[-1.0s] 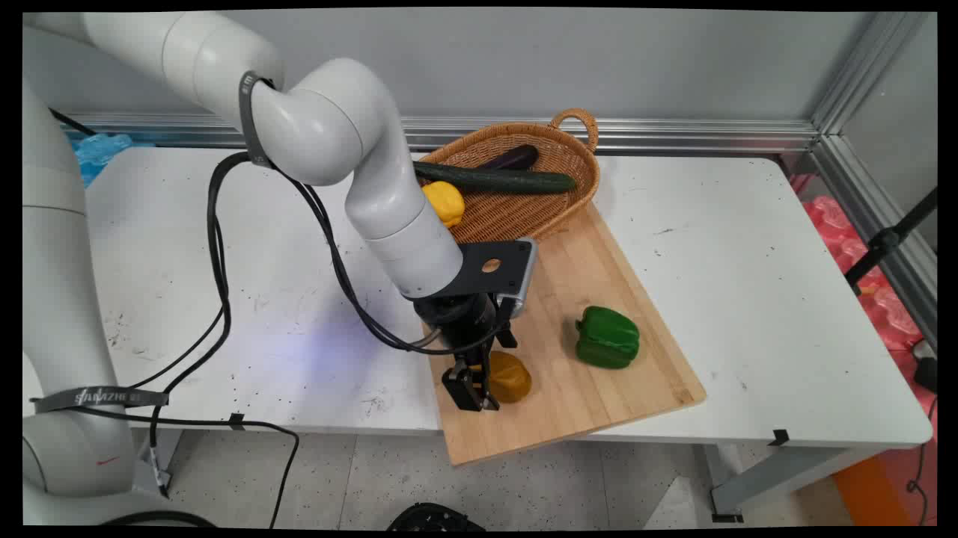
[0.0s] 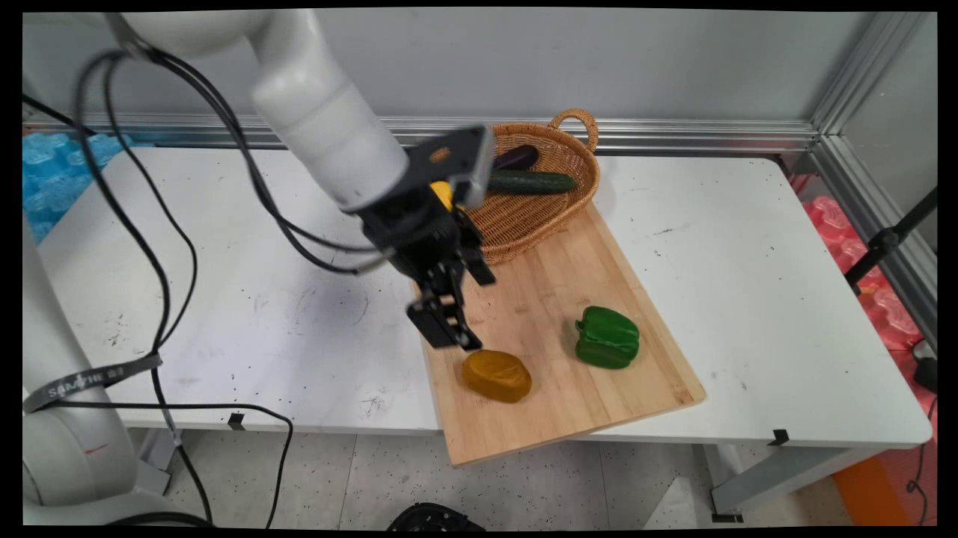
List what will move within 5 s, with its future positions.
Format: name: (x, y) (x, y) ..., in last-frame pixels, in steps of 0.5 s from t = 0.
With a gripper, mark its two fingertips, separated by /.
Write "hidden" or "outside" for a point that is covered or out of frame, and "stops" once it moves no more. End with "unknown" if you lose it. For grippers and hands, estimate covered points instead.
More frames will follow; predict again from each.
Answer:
long dark green cucumber: (482, 179) (482, 179) (482, 179) (482, 179) (482, 179) (482, 179) (482, 179) (484, 181) (488, 184) (488, 161) (482, 133)
black robot gripper: (472, 347)/(488, 282) (418, 304)/(429, 241) (370, 261)/(373, 206) (365, 205)/(354, 159) (406, 180)/(393, 139) (447, 158)/(432, 123) (473, 180)/(461, 147) (486, 191)/(478, 164) (491, 194)/(486, 175) (492, 171)/(488, 152) (489, 142)/(485, 125)

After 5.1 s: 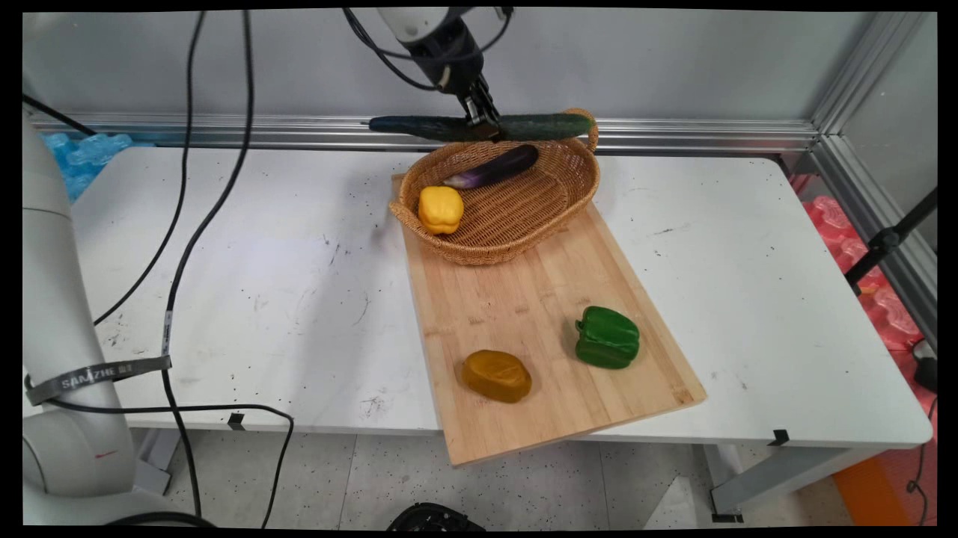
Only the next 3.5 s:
long dark green cucumber: (481, 129) (496, 141) (510, 175) (521, 221) (531, 257) (538, 278) (540, 291) (539, 297)
black robot gripper: (488, 138)/(485, 121) (510, 149)/(503, 131) (529, 182)/(519, 163) (537, 229)/(528, 211) (546, 267)/(537, 248) (551, 288)/(543, 269) (551, 303)/(544, 282) (549, 309)/(543, 288)

